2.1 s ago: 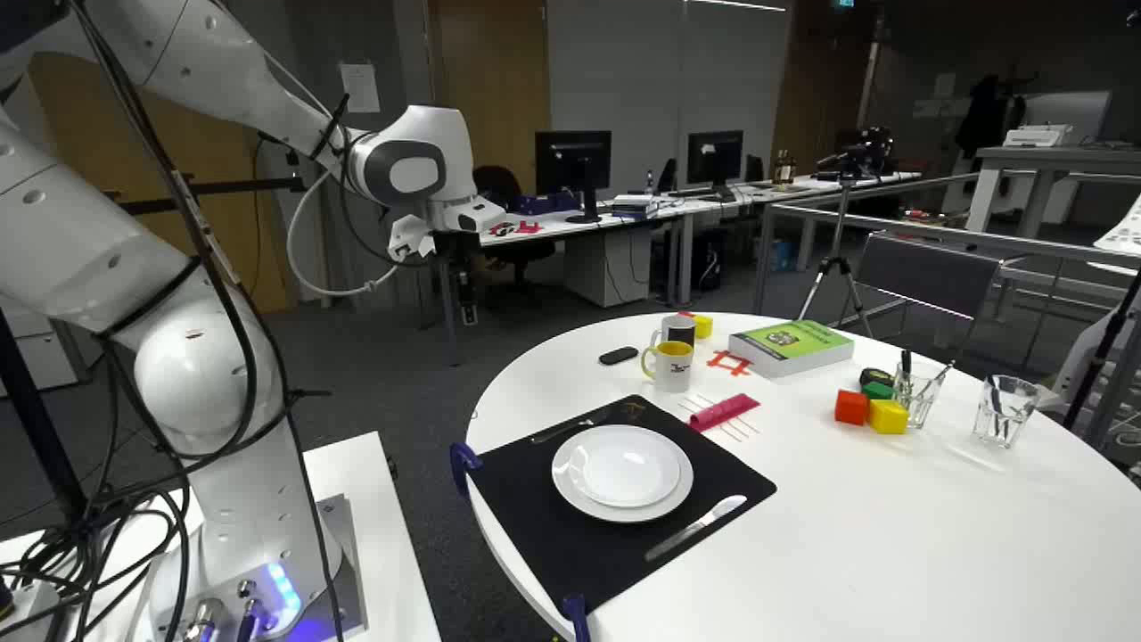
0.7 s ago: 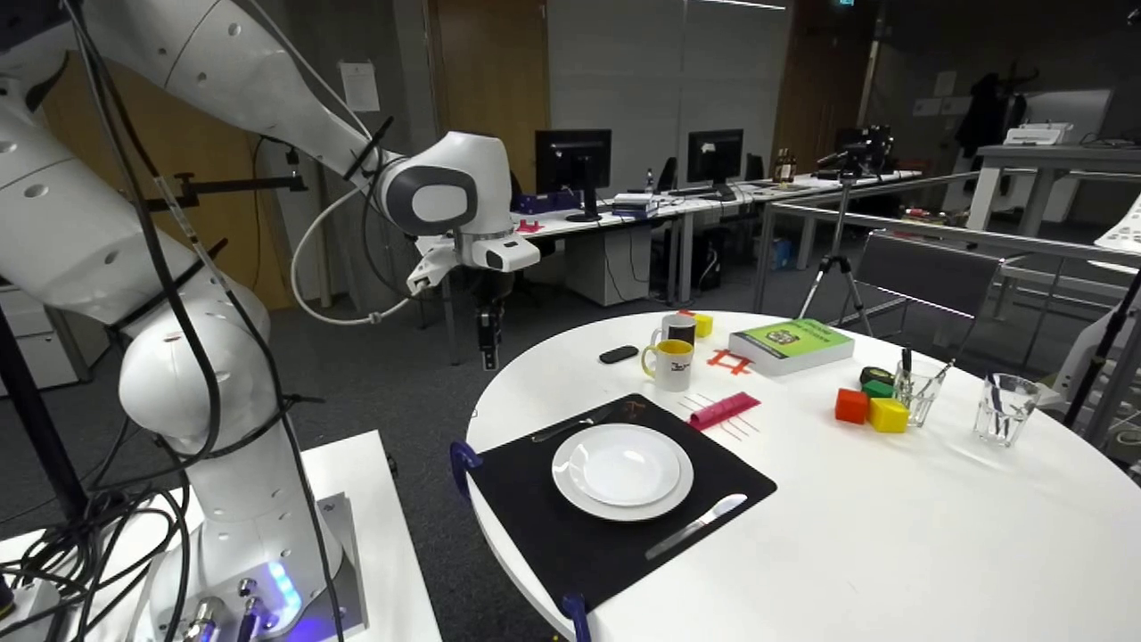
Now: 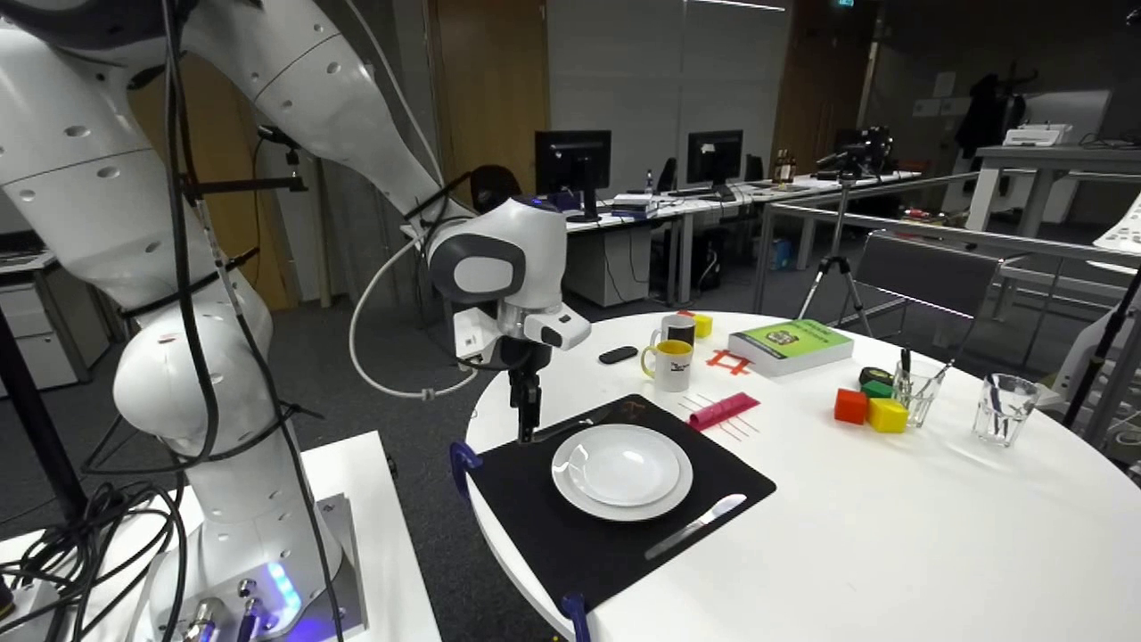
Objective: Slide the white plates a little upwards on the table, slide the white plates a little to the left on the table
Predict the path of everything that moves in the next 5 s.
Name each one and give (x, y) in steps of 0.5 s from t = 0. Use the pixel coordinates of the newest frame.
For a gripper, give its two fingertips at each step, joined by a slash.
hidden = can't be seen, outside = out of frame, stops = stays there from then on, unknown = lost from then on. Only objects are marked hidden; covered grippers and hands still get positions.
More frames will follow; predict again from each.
gripper: (527, 441)/(518, 408) (529, 468)/(518, 432) (528, 470)/(514, 437) (526, 494)/(503, 462) (537, 517)/(507, 483) (543, 527)/(511, 491) (552, 531)/(514, 500) (589, 547)/(541, 522) (613, 561)/(559, 538) (619, 551)/(566, 530) (622, 548)/(569, 528)

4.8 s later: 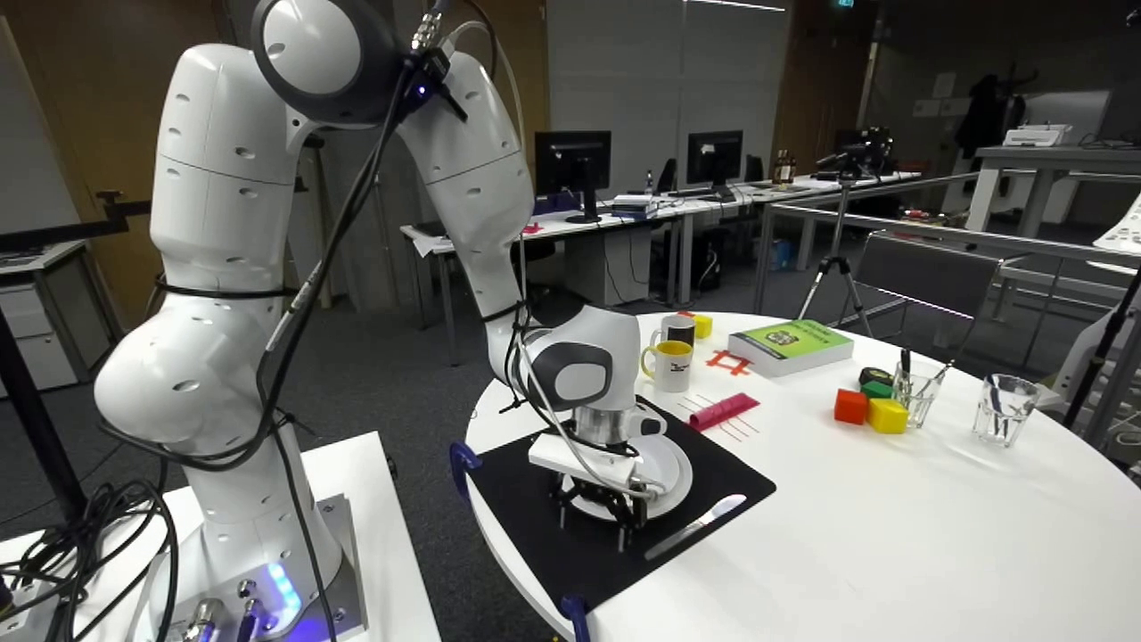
gripper: (622, 547)/(569, 527) (625, 549)/(571, 531) (627, 551)/(574, 532) (626, 546)/(574, 527) (628, 541)/(576, 522) (627, 539)/(575, 521) (627, 537)/(575, 519) (629, 533)/(577, 516) (630, 530)/(579, 513) (619, 535)/(567, 517) (627, 509)/(575, 491)

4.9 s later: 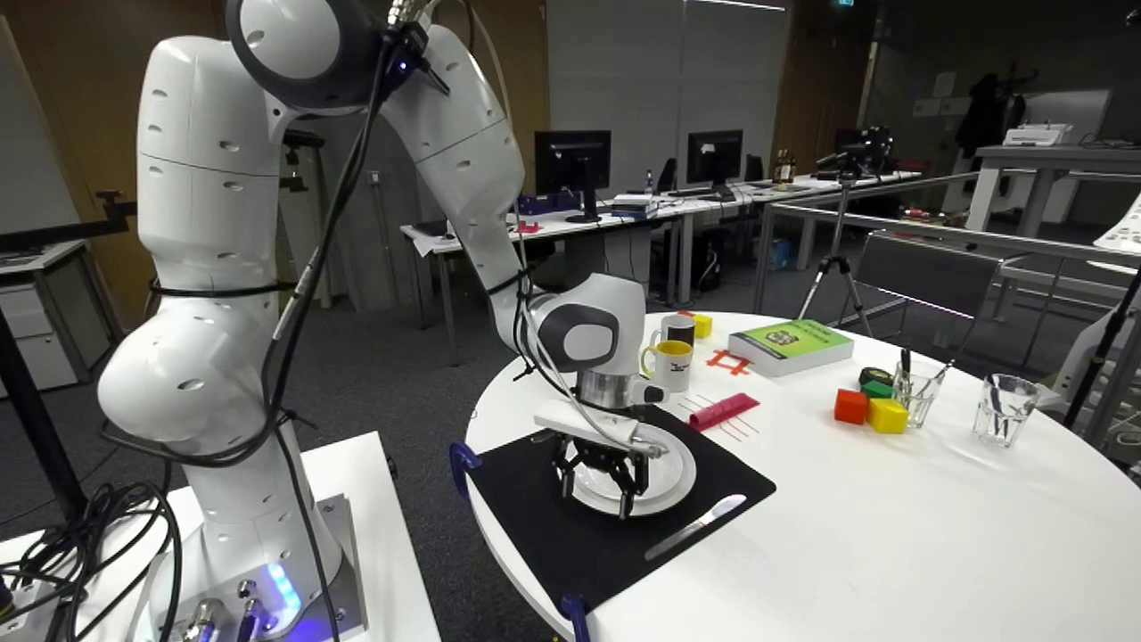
gripper: (624, 514)/(572, 496) (646, 470)/(602, 455) (651, 454)/(623, 435) (662, 460)/(649, 435) (675, 467)/(665, 440) (678, 469)/(670, 442) (723, 481)/(723, 450) (750, 469)/(755, 440) (732, 456)/(740, 425) (730, 474)/(736, 442) (726, 486)/(729, 455)

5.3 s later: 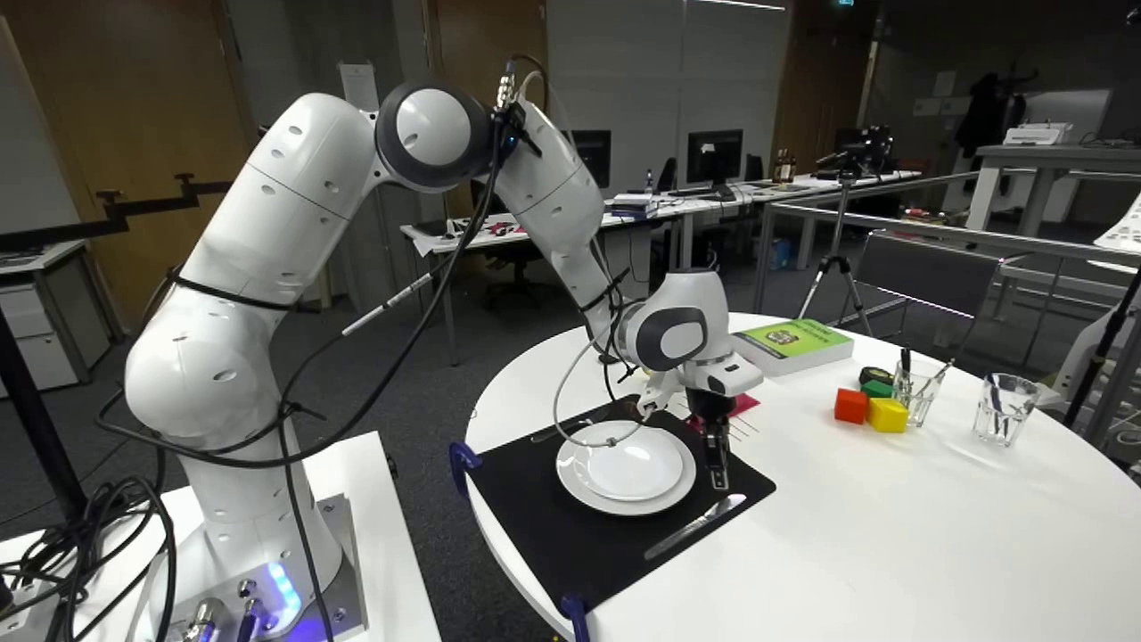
gripper: (724, 487)/(725, 456) (723, 489)/(723, 459) (719, 488)/(721, 458) (714, 490)/(719, 460) (709, 491)/(714, 461) (701, 492)/(708, 463) (699, 491)/(705, 463) (698, 491)/(703, 463) (700, 492)/(705, 465) (722, 483)/(719, 456) (722, 433)/(714, 407)

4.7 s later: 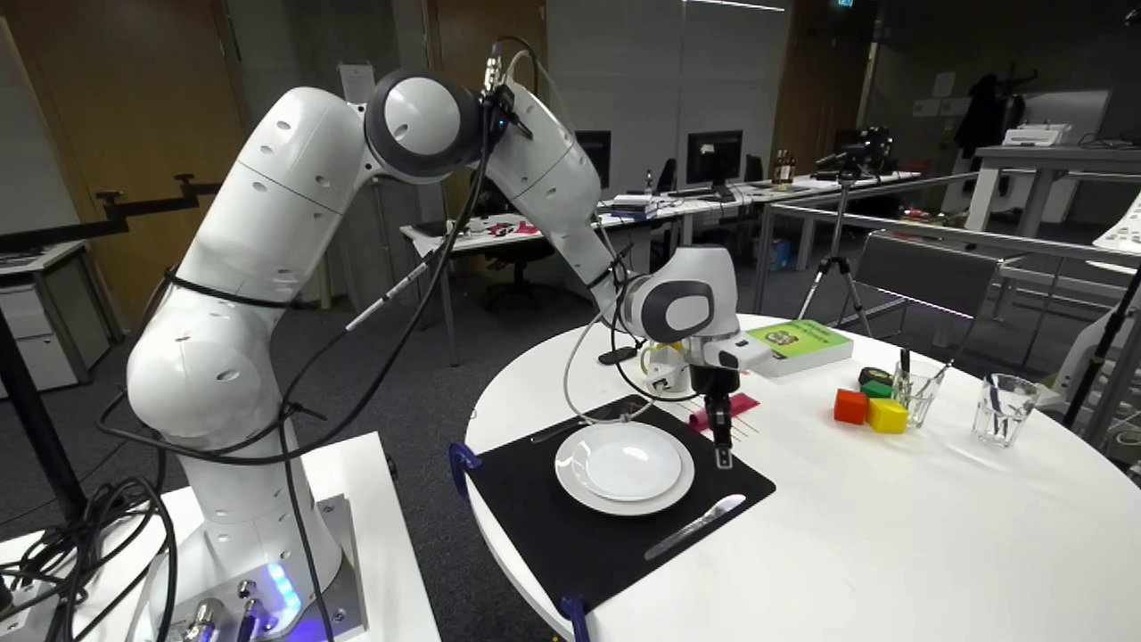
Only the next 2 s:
gripper: (727, 467)/(721, 440) (713, 421)/(704, 395) (680, 396)/(668, 373) (652, 376)/(636, 357) (620, 360)/(609, 339)

